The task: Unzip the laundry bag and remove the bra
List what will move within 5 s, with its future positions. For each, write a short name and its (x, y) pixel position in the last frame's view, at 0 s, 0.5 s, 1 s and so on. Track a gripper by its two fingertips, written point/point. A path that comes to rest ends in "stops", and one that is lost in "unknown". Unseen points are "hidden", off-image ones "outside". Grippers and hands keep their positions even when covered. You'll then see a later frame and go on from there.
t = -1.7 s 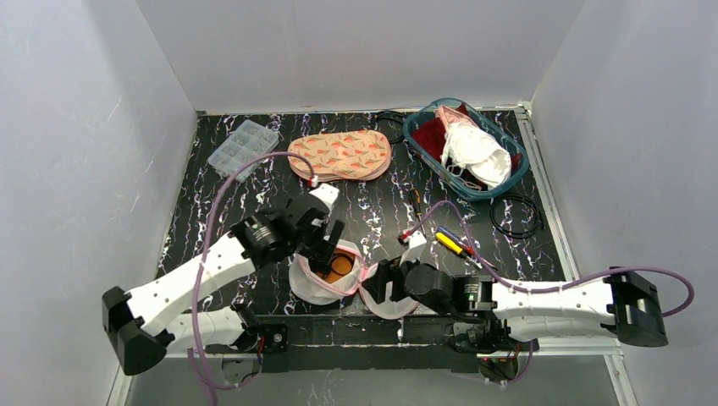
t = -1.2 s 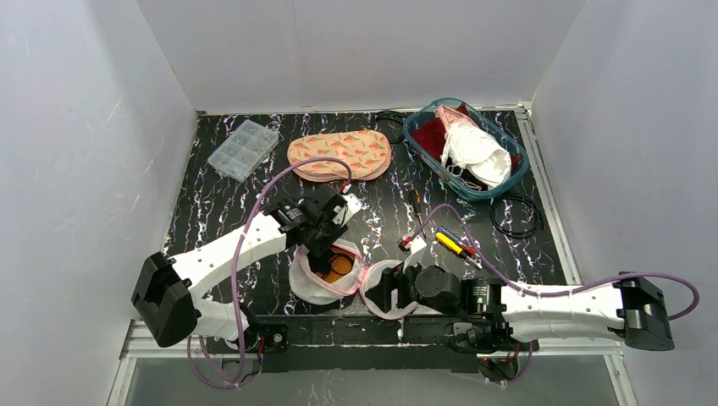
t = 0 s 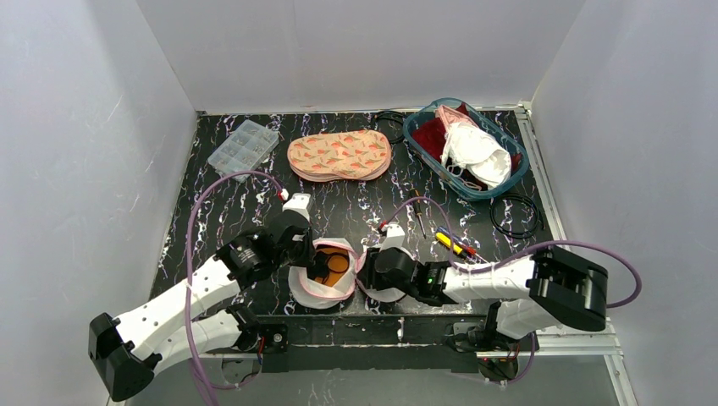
white mesh laundry bag with pink trim: (346, 273) (346, 271) (349, 269) (350, 269) (352, 261) (366, 242) (383, 229) (386, 239) (383, 249) (377, 253) (373, 255)
orange and black bra: (330, 266) (331, 266) (336, 264) (337, 264) (337, 262) (344, 252) (357, 243) (360, 250) (355, 257) stops
robot's left gripper: (313, 251)/(314, 251) (313, 254)/(315, 255) (325, 254)/(327, 254) (324, 257)/(326, 256) (324, 259)/(325, 259) (330, 230)/(331, 230) (325, 251)/(326, 251) (331, 241)/(333, 241) (328, 250)/(330, 250) (329, 259)/(330, 259) (328, 260)/(329, 260)
robot's right gripper: (358, 274)/(367, 272) (364, 272)/(364, 272) (379, 259)/(395, 256) (414, 261)/(437, 264) (412, 261)/(412, 261) (427, 198)/(427, 198) (441, 223)/(441, 223) (447, 221)/(447, 221) (444, 233)/(444, 233) (441, 236)/(459, 236) (410, 219)/(431, 213)

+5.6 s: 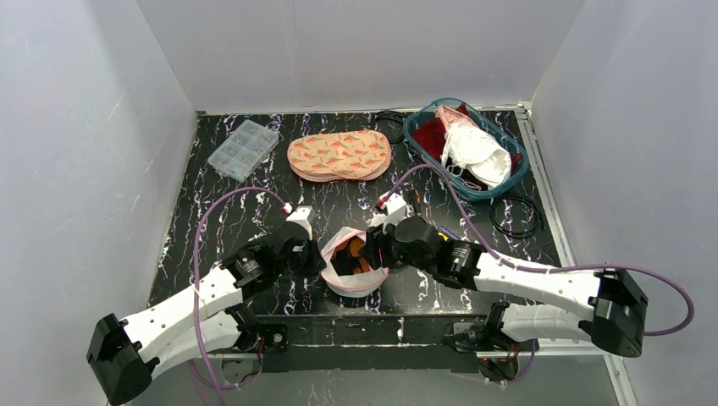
orange and black bra: (352, 257) (352, 265) (351, 270) (353, 265) (355, 259) (354, 259) (354, 253) (354, 241) (363, 246) (364, 255) (369, 242)
robot's left gripper: (324, 263)/(325, 263) (321, 263)/(323, 263) (314, 264)/(316, 264) (322, 251)/(323, 251) (311, 259)/(330, 259) (321, 272)/(334, 269) (326, 268)/(331, 267) (329, 257)/(330, 257) (337, 248)/(338, 248) stops
robot's right gripper: (359, 250)/(372, 242) (366, 283)/(375, 276) (367, 291)/(375, 284) (349, 305)/(361, 294) (356, 288)/(373, 275) (367, 266)/(387, 258) (371, 260)/(389, 254) (382, 246)/(382, 246) (392, 240)/(394, 240) (388, 255)/(398, 252) (398, 247)/(398, 247)

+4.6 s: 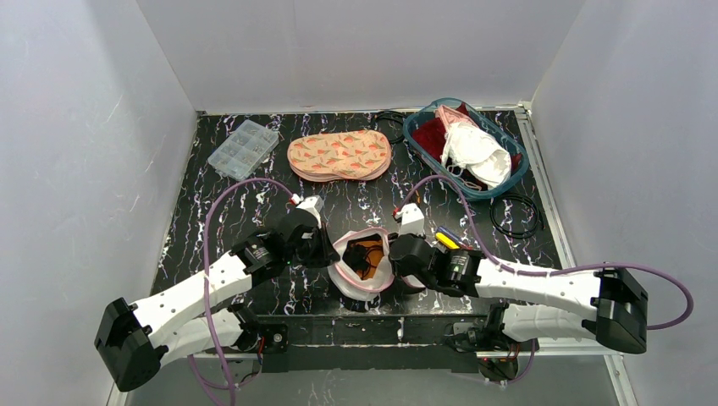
white mesh laundry bag with pink trim: (375, 264) (381, 243) (381, 241) (386, 251) (388, 255) (388, 255) (390, 243) (387, 258) (388, 256) stops
orange and black bra: (363, 257) (371, 237) (368, 233) (376, 244) (379, 248) (379, 248) (380, 235) (376, 248) (375, 246) (372, 250) hidden
robot's left gripper: (338, 256)/(339, 256) (341, 239)/(342, 239) (332, 246)/(334, 247) (342, 257)/(346, 258) (338, 251)/(355, 252) (343, 256)/(349, 256) (350, 228)/(351, 228) (336, 257)/(337, 257) (343, 255)/(344, 255) (337, 261)/(338, 261) (329, 260)/(331, 260)
robot's right gripper: (390, 256)/(397, 253) (399, 232)/(399, 232) (408, 239)/(408, 239) (405, 239)/(405, 239) (403, 242)/(403, 242) (402, 244)/(402, 244) (410, 230)/(410, 230) (414, 252)/(414, 252) (394, 246)/(410, 239) (357, 254)/(374, 245) (347, 254)/(372, 242)

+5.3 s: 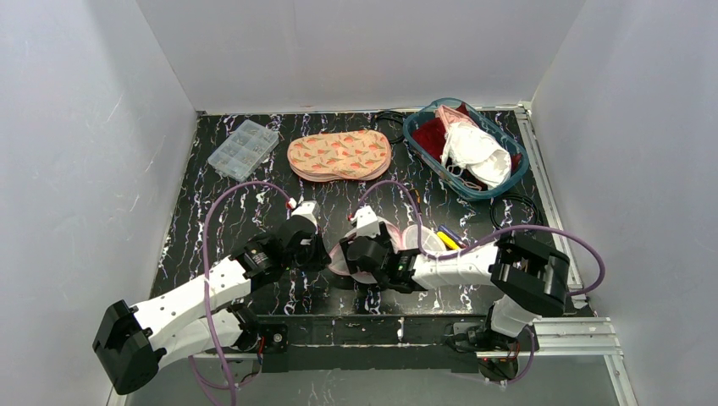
white mesh laundry bag with pink trim: (385, 250) (381, 251) (376, 256) (374, 265) (375, 268) (375, 268) (378, 267) (383, 266) (385, 267) stops
orange and black bra: hidden hidden (362, 252) (365, 254) (364, 255) (357, 255) (359, 256) (364, 258) (368, 260) (373, 262) (374, 265)
robot's left gripper: (328, 259)/(330, 259) (328, 259)/(329, 259) (326, 260)/(327, 260) (324, 264)/(325, 264) (322, 269)/(323, 269) (324, 268)/(325, 268) (325, 268)/(326, 268) (324, 266)/(328, 266) (333, 256)/(349, 256) (345, 258)/(357, 258) (350, 257)/(351, 257)
robot's right gripper: (350, 252)/(373, 243) (361, 247)/(364, 246) (363, 250)/(363, 250) (368, 250)/(368, 250) (377, 256)/(380, 254) (357, 249)/(377, 240) (344, 252)/(365, 243) (357, 251)/(357, 251) (366, 257)/(367, 257) (368, 258)/(369, 258) (371, 261)/(374, 260)

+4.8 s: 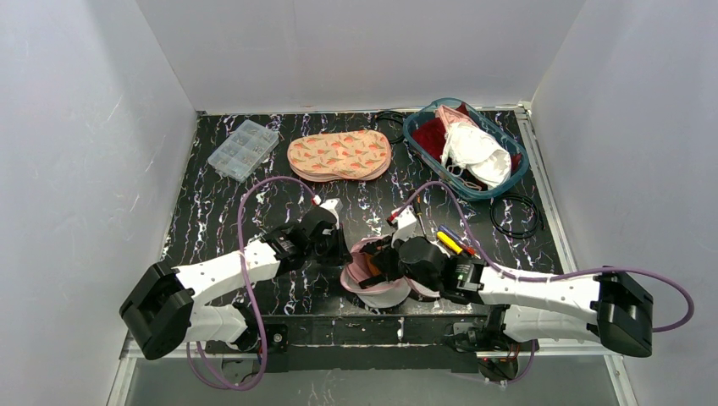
orange and black bra: (376, 264) (370, 267) (366, 270) (370, 268) (375, 267) (380, 267) (373, 269) (366, 272) (359, 274) stops
robot's right gripper: (372, 258)/(372, 258) (363, 262)/(381, 253) (352, 266)/(372, 252) (364, 261)/(371, 257) (370, 259)/(370, 259) (377, 262)/(377, 262) (371, 263)/(381, 253) (359, 254)/(377, 243) (366, 245)/(384, 241) (348, 253)/(368, 252) (357, 251)/(357, 251)

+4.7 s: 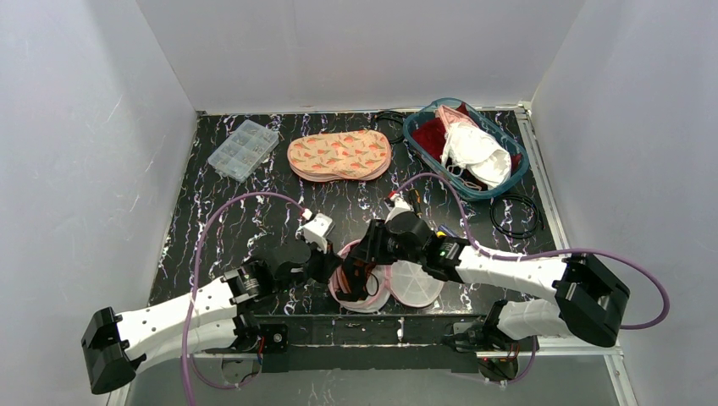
white mesh laundry bag with pink trim: (384, 278) (384, 279) (384, 284) (387, 288) (396, 289) (400, 289) (401, 289) (398, 284) stops
orange and black bra: (356, 277) (359, 277) (362, 282) (368, 285) (374, 287) (376, 287) (375, 285) (372, 280) (368, 277) stops
robot's left gripper: (341, 258)/(342, 258) (336, 256)/(337, 257) (334, 256)/(335, 257) (338, 258)/(340, 259) (324, 258)/(340, 263) (338, 262)/(358, 267) (358, 273)/(365, 275) (353, 266)/(355, 267) stops
robot's right gripper: (352, 252)/(361, 253) (364, 253)/(364, 253) (380, 269)/(380, 269) (390, 267)/(390, 267) (387, 268)/(387, 268) (387, 267)/(387, 267) (387, 267)/(387, 267) (389, 272)/(403, 260) (395, 264)/(409, 261) (374, 268)/(393, 263) (368, 271)/(387, 270)

